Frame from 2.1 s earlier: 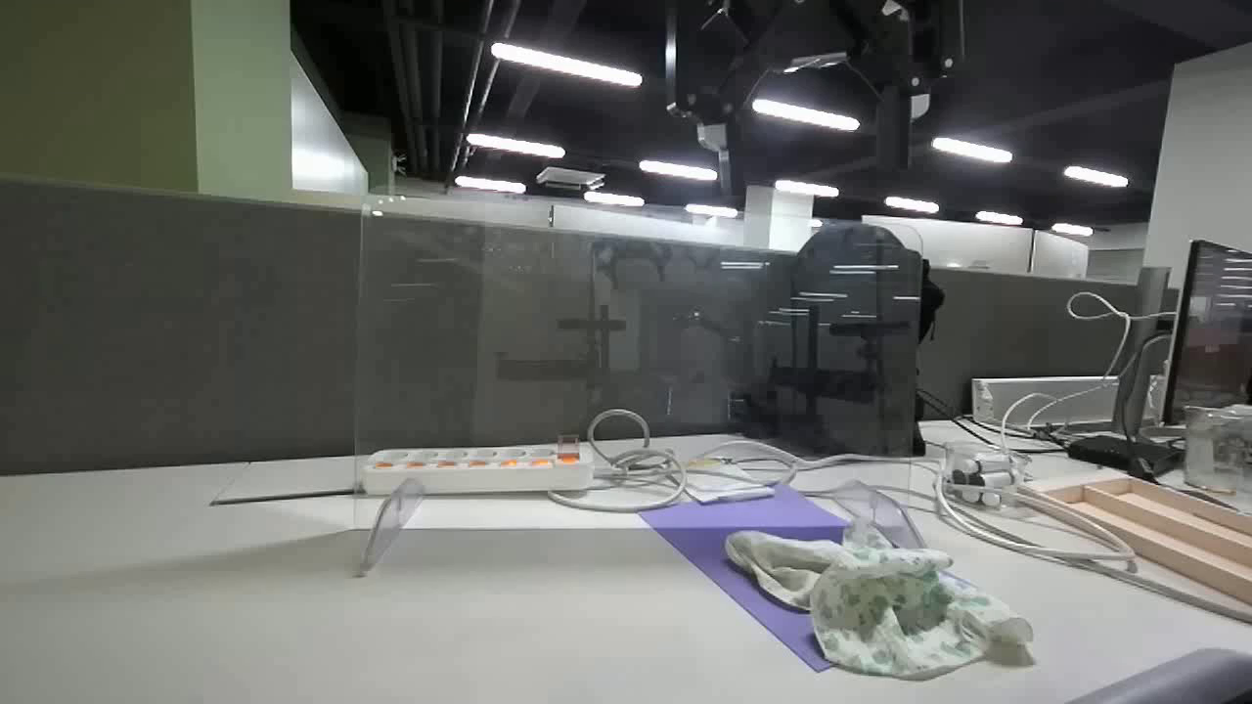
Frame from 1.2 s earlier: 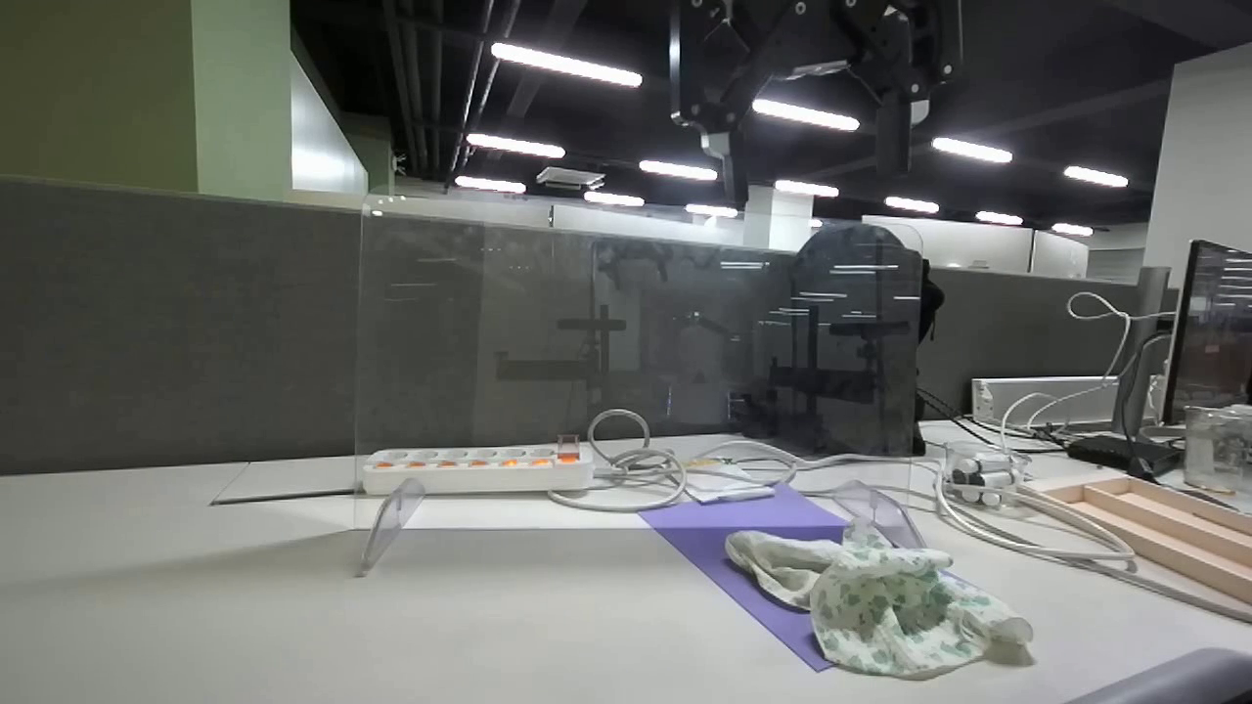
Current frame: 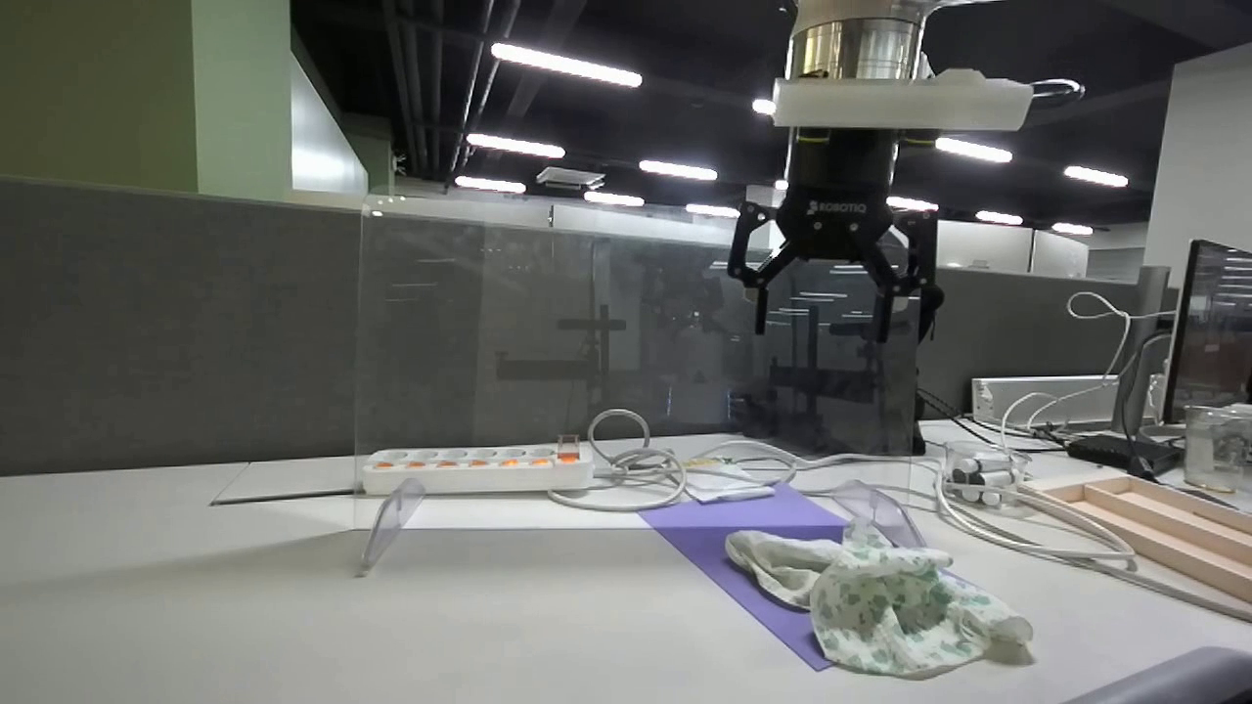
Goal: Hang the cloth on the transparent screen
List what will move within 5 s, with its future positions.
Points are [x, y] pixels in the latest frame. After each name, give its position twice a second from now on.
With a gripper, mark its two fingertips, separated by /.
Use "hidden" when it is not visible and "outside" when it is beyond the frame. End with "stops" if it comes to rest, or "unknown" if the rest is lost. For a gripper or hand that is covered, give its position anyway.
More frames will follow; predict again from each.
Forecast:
gripper: [873, 338]/[764, 331] [919, 408]/[817, 399] [943, 491]/[838, 484] [932, 524]/[831, 519] [903, 552]/[813, 546] [847, 581]/[807, 577] [821, 587]/[819, 587] [892, 565]/[836, 557] [946, 545]/[844, 529] [956, 530]/[858, 519] [948, 568]/[851, 560]

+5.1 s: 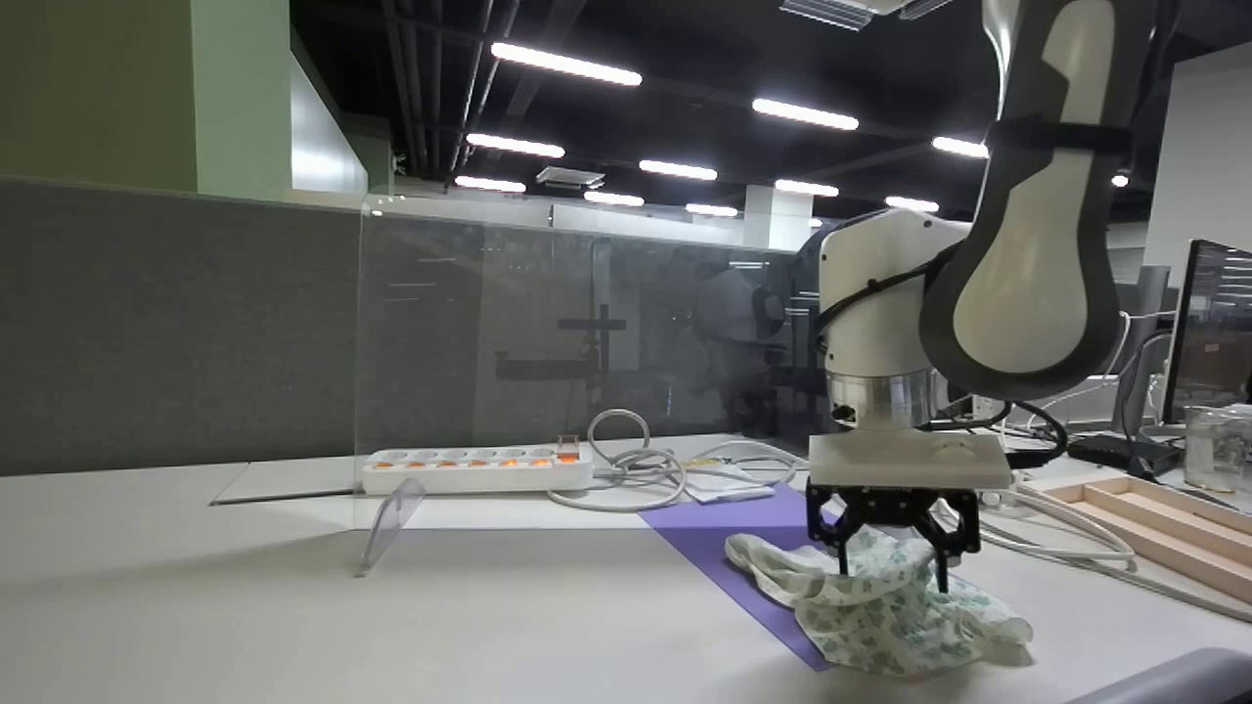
white cloth with green pattern: [880, 606] [875, 605] [864, 601] [811, 562] [741, 458] [697, 401] [663, 317] [662, 216] [681, 176] [681, 212] [687, 230]
gripper: [939, 581]/[848, 574] [887, 590]/[847, 585] [839, 566]/[835, 566] [784, 492]/[779, 492] [762, 388]/[757, 388] [725, 362]/[720, 362] [668, 241]/[664, 241] [666, 125]/[662, 125] [684, 105]/[680, 104] [689, 148]/[685, 147] [695, 175]/[691, 175]

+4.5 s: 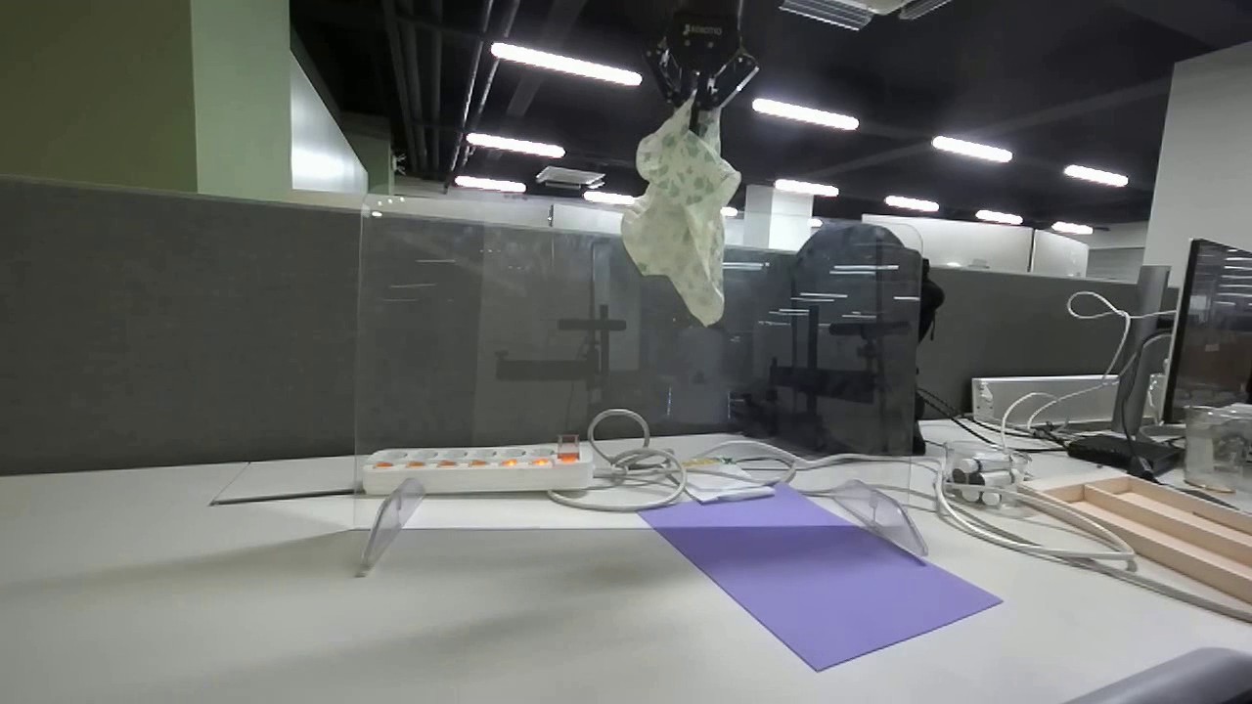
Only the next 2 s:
white cloth with green pattern: [681, 211] [686, 229] [691, 243] stops
gripper: [689, 146]/[685, 145] [694, 173]/[691, 173] [711, 188]/[694, 185] [726, 170]/[677, 162] [730, 139]/[664, 128]

